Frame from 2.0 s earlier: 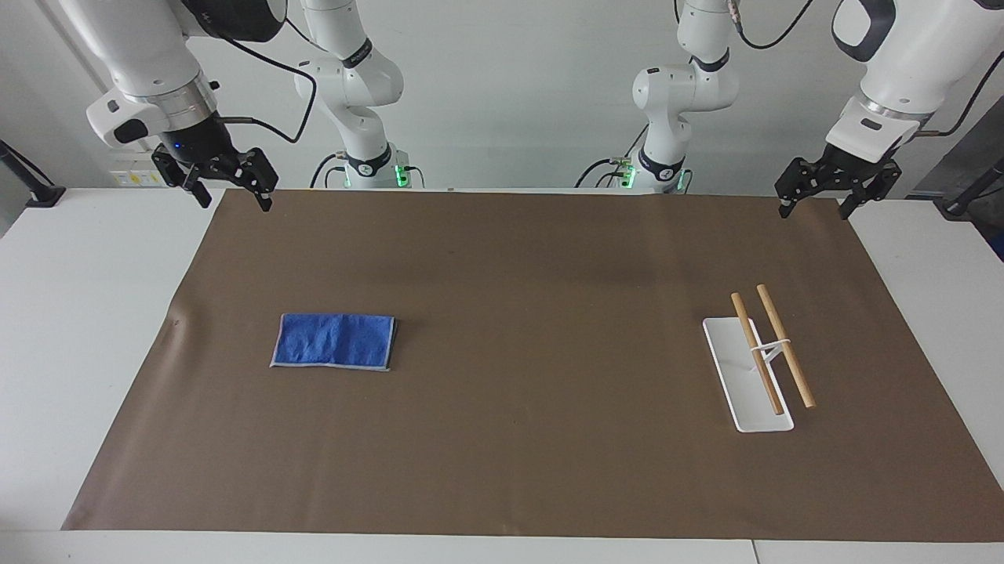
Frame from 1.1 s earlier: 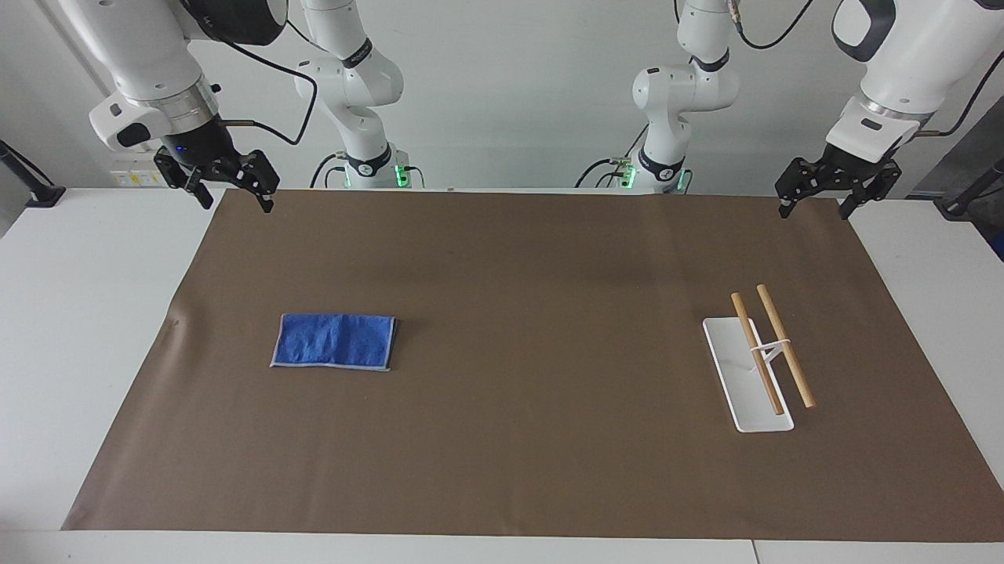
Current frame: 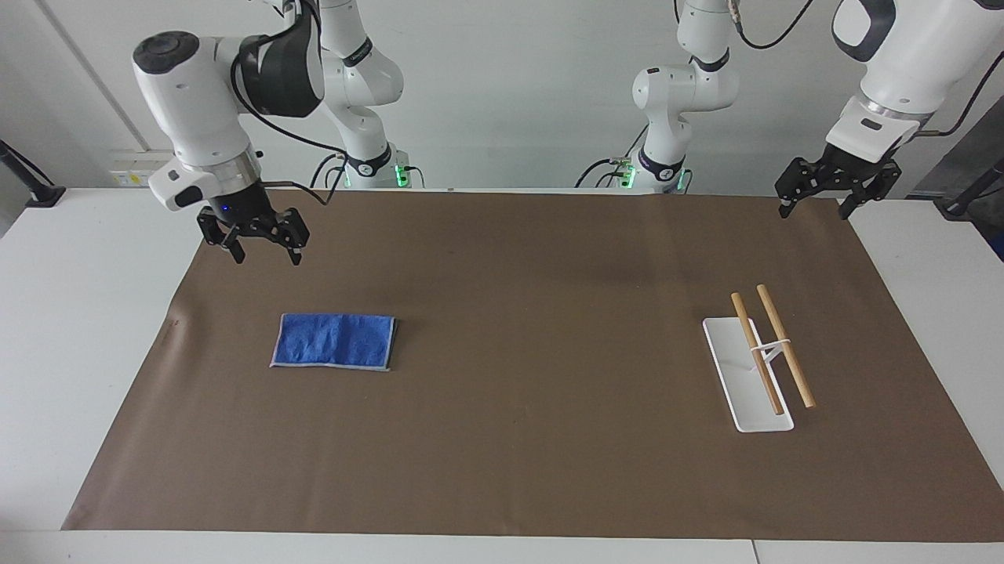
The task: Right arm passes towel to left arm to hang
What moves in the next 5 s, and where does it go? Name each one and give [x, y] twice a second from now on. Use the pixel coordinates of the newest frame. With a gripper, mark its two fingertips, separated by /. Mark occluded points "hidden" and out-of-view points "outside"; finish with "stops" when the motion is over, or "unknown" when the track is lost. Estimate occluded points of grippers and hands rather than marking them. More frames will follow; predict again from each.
blue towel: [333, 342] [333, 342] [333, 342] [333, 342] [333, 345] [343, 349] [375, 346] [439, 327] [523, 290] [583, 260] [605, 247]
robot's left gripper: [787, 214]/[842, 215] [787, 214]/[842, 215] [787, 214]/[842, 215] [787, 214]/[842, 215] [787, 214]/[842, 215] [787, 214]/[842, 215] [787, 214]/[842, 215] [783, 214]/[839, 215] [729, 217]/[770, 229] [686, 238]/[711, 241] [632, 251]/[649, 244]
robot's right gripper: [241, 257]/[293, 259] [284, 320]/[331, 321] [305, 343]/[349, 339] [307, 347]/[350, 342] [317, 347]/[343, 344] [336, 345]/[338, 345] [363, 333]/[365, 332] [427, 317]/[429, 316] [515, 279]/[517, 278] [573, 248]/[574, 247] [593, 235]/[595, 233]

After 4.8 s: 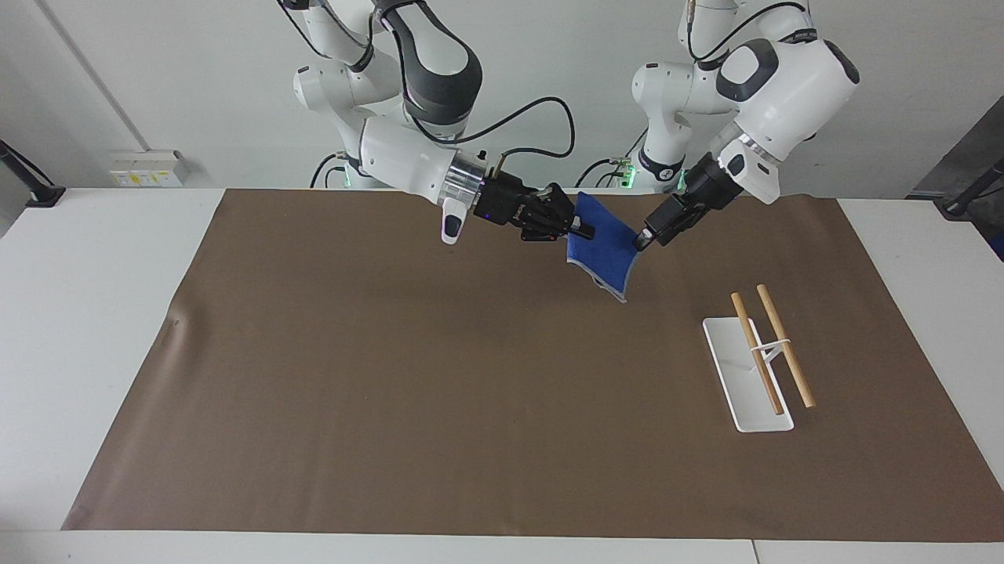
blue towel: [604, 246] [605, 249] [607, 249] [606, 249] [614, 264] [637, 277] [670, 302] [707, 328] [744, 342] [761, 357] [784, 362]
robot's left gripper: [642, 247]/[663, 244] [642, 258]/[647, 246] [628, 263]/[628, 248] [619, 264]/[620, 261] [640, 269]/[640, 268] [658, 275]/[658, 274] [689, 295]/[689, 295] [731, 333]/[731, 332] [771, 341]/[770, 340] [800, 354]/[799, 353] [835, 357]/[833, 356]
robot's right gripper: [590, 236]/[591, 235] [592, 239]/[593, 237] [594, 240]/[595, 238] [594, 239]/[595, 238] [591, 244]/[594, 241] [525, 294]/[553, 273] [434, 323]/[481, 307] [380, 281]/[431, 278] [301, 251]/[355, 256] [229, 213]/[284, 218] [206, 203]/[260, 209]

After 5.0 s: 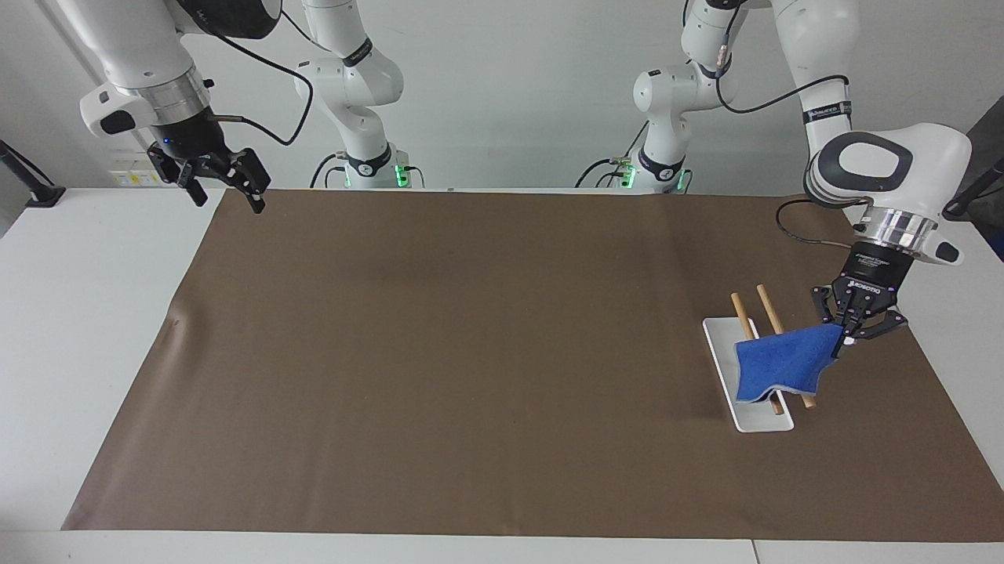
blue towel: [786, 362] [788, 361] [786, 364] [776, 373] [766, 378] stops
robot's left gripper: [838, 357]/[836, 356] [846, 353]/[844, 353] [854, 350]/[850, 348] [885, 353]/[833, 334] [902, 345]/[841, 322] [899, 340]/[845, 313] [828, 315]/[789, 287] [740, 301]/[731, 271] [725, 286]/[745, 264] [750, 259]/[797, 253] [774, 219]/[831, 219]

